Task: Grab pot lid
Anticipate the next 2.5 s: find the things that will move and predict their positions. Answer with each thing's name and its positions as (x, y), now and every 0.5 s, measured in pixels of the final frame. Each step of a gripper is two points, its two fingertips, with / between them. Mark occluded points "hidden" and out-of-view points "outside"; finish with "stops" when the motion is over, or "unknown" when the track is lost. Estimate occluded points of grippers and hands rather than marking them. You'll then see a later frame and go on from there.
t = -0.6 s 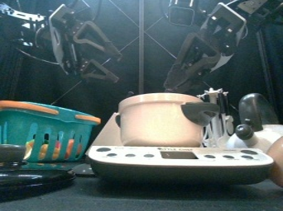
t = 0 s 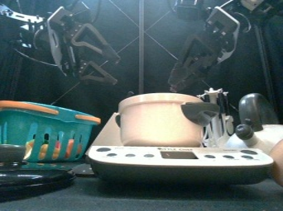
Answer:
left gripper: (119, 61)/(116, 83) (117, 64)/(114, 85) (72, 77)/(86, 101) (3, 89)/(51, 113) (0, 142)/(45, 151) (0, 157)/(32, 158)
right gripper: (170, 85)/(173, 91) (176, 89)/(178, 94) (176, 81)/(178, 89) (188, 90)/(191, 95) (192, 90)/(194, 95) (193, 91)/(195, 96)

